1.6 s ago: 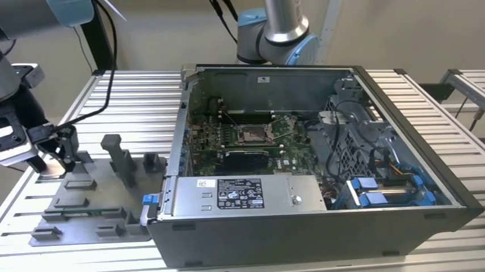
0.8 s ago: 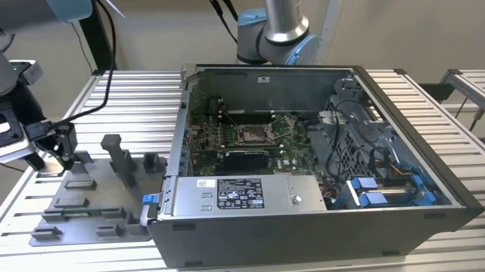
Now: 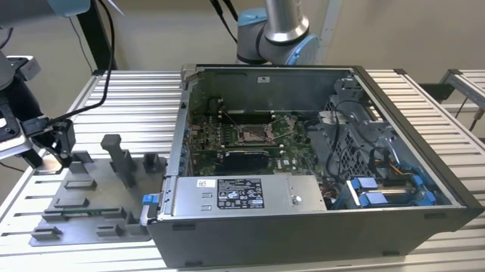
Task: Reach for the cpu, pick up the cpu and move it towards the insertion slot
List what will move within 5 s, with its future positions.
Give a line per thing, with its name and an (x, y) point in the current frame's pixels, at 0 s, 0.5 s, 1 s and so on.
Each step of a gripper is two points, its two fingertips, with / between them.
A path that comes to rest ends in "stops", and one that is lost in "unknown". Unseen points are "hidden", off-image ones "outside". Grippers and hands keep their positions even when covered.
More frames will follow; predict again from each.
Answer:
silver square CPU: (50, 164) (49, 162) (47, 160) (45, 159) (43, 156) (41, 154) (40, 152) (38, 150) (37, 148) (34, 146) (32, 144)
gripper: (51, 163)/(51, 163) (50, 162)/(50, 162) (48, 160)/(48, 160) (46, 157)/(46, 157) (45, 155)/(45, 155) (43, 152)/(43, 152) (42, 151)/(42, 151) (41, 149)/(41, 149) (39, 147)/(39, 147) (38, 145)/(38, 145) (36, 142)/(36, 142)

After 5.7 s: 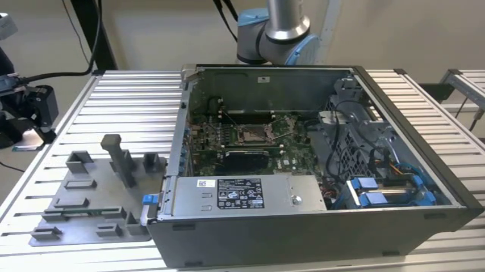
silver square CPU: (29, 141) (26, 138) (23, 135) (21, 131) (18, 127) (15, 124) (13, 121) (13, 121) (14, 121) (17, 121) (20, 120)
gripper: (33, 139)/(33, 139) (31, 136)/(31, 136) (29, 133)/(29, 133) (26, 130)/(26, 130) (23, 125)/(23, 125) (21, 122)/(21, 122) (20, 120)/(20, 120) (19, 119)/(19, 119) (19, 119)/(19, 119) (19, 119)/(19, 119) (23, 119)/(23, 119)

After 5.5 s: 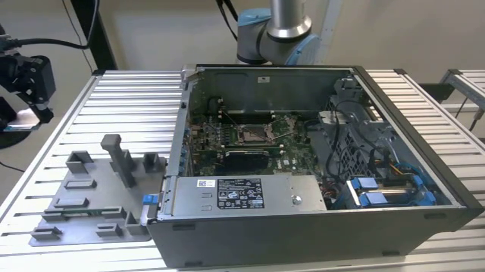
silver square CPU: (23, 120) (29, 120) (36, 119) (42, 119) (49, 119) (55, 119) (61, 119) (66, 119) (72, 118) (78, 118) (82, 118)
gripper: (30, 119)/(30, 119) (36, 119)/(36, 119) (43, 119)/(43, 119) (49, 119)/(49, 119) (55, 119)/(55, 119) (61, 119)/(61, 119) (67, 119)/(67, 119) (73, 119)/(73, 119) (78, 119)/(78, 119) (84, 119)/(84, 119) (88, 119)/(88, 119)

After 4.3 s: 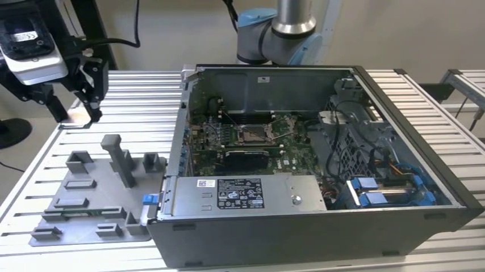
silver square CPU: (76, 118) (81, 118) (85, 118) (90, 118) (94, 118) (98, 118) (103, 118) (107, 118) (111, 117) (116, 117) (120, 117)
gripper: (82, 119)/(82, 119) (87, 119)/(87, 119) (91, 119)/(91, 119) (96, 119)/(96, 119) (100, 119)/(100, 119) (104, 119)/(104, 119) (109, 119)/(109, 119) (113, 119)/(113, 119) (117, 119)/(117, 119) (121, 119)/(121, 119) (125, 119)/(125, 119)

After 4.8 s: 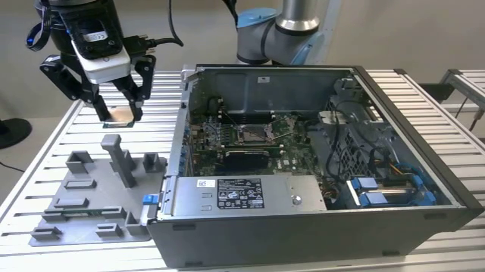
silver square CPU: (119, 117) (122, 116) (126, 116) (130, 116) (134, 116) (138, 116) (141, 116) (145, 116) (149, 116) (152, 116) (155, 116)
gripper: (123, 119)/(123, 119) (127, 119)/(127, 119) (131, 119)/(131, 119) (135, 119)/(135, 119) (139, 119)/(139, 119) (143, 119)/(143, 119) (146, 119)/(146, 119) (150, 119)/(150, 119) (154, 119)/(154, 119) (157, 119)/(157, 119) (160, 119)/(160, 119)

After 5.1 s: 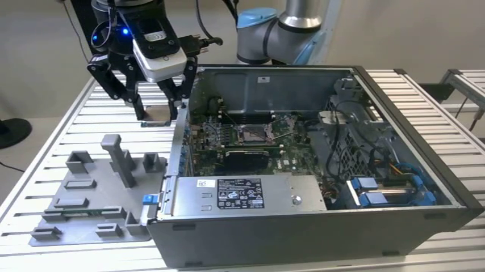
silver square CPU: (156, 116) (157, 116) (159, 116) (165, 116) (174, 115) (183, 114) (192, 114) (202, 114) (211, 114) (221, 114) (230, 114)
gripper: (161, 119)/(161, 119) (161, 119)/(161, 119) (162, 119)/(162, 119) (168, 119)/(168, 119) (175, 119)/(175, 119) (185, 119)/(185, 119) (196, 119)/(196, 119) (204, 119)/(204, 119) (212, 119)/(212, 119) (220, 118)/(220, 118) (229, 118)/(229, 118)

